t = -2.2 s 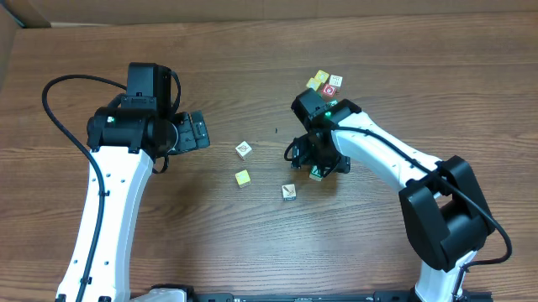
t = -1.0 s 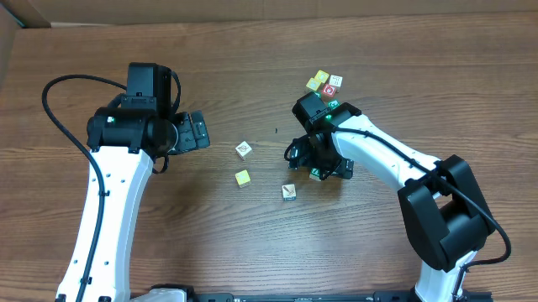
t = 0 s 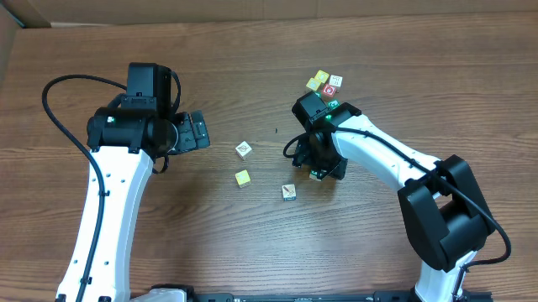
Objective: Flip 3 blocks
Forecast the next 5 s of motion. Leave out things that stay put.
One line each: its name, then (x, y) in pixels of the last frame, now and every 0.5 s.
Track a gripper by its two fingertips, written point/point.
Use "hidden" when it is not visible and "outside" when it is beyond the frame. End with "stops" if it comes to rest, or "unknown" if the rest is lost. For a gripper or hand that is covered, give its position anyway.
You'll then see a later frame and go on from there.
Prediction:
green letter A block: (316, 174) (316, 174) (316, 174) (316, 174) (317, 176) hidden (317, 174) (315, 180) (310, 187) stops
robot's right gripper: (302, 165)/(329, 173) (303, 164)/(325, 171) (308, 166)/(328, 173) (311, 170)/(328, 176) (316, 178)/(331, 182) (308, 184)/(324, 187) (313, 171)/(327, 176) (312, 179)/(323, 182) (301, 189)/(314, 189) (296, 190)/(318, 190) (292, 181)/(315, 181)

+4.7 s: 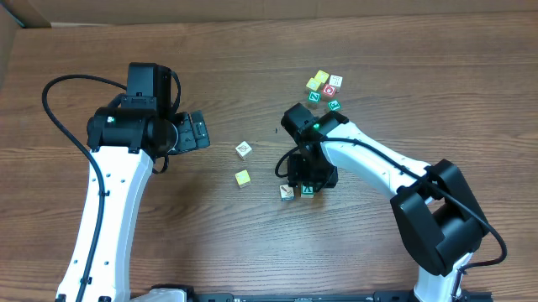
robot's right gripper: (294, 186)/(317, 186) (292, 184)/(308, 183) (279, 182)/(281, 182) (270, 195)/(270, 195) (269, 188)/(269, 188) (275, 189)/(275, 189) (278, 191)/(278, 191) (280, 195)/(280, 195) (285, 192)/(285, 192) stops

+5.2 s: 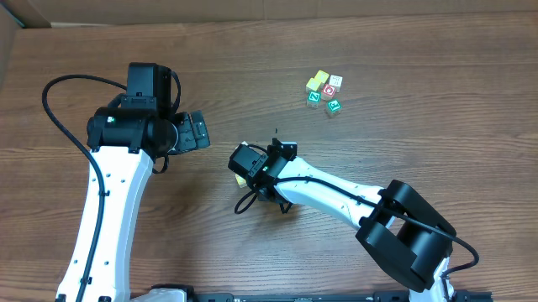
robot's right gripper: (287, 189)/(288, 189) (285, 190)/(285, 190) (297, 180)/(297, 180) (289, 206)/(289, 206) (296, 205)/(296, 205) (296, 204)/(296, 204) (297, 200)/(297, 200) (303, 193)/(303, 193) (324, 186)/(324, 186) (312, 199)/(312, 199) (308, 203)/(308, 203)

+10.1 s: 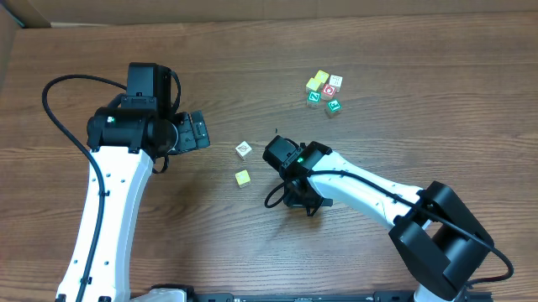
yellow block: (243, 179) (243, 179) (243, 179) (243, 179) (243, 179) (243, 179) (245, 179) (252, 179) (258, 179) (264, 179) (270, 181)
robot's left gripper: (155, 146)/(200, 134) (155, 146)/(200, 134) (155, 146)/(200, 134) (155, 146)/(200, 134) (203, 139)/(219, 134) (226, 179)/(249, 175) (231, 181)/(251, 177) (236, 180)/(250, 177) (251, 178)/(261, 176) (261, 179)/(271, 178) (263, 181)/(280, 180)
robot's right gripper: (308, 201)/(308, 201) (310, 206)/(310, 206) (330, 152)/(356, 158) (381, 131)/(418, 152) stops

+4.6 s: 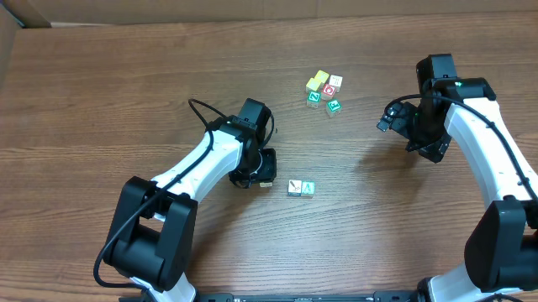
yellow block: (266, 180) (272, 181) (270, 182) (268, 189) (266, 190) (268, 190) (274, 189) (279, 188) stops
robot's left gripper: (262, 179)/(271, 178) (263, 179)/(280, 178) (264, 173)/(272, 172) (266, 178)/(269, 178) (255, 171)/(255, 171) (253, 197)/(253, 197) (263, 193)/(263, 193) (268, 189)/(268, 189) (268, 189)/(269, 189) (272, 186)/(273, 186) (255, 169)/(264, 169)

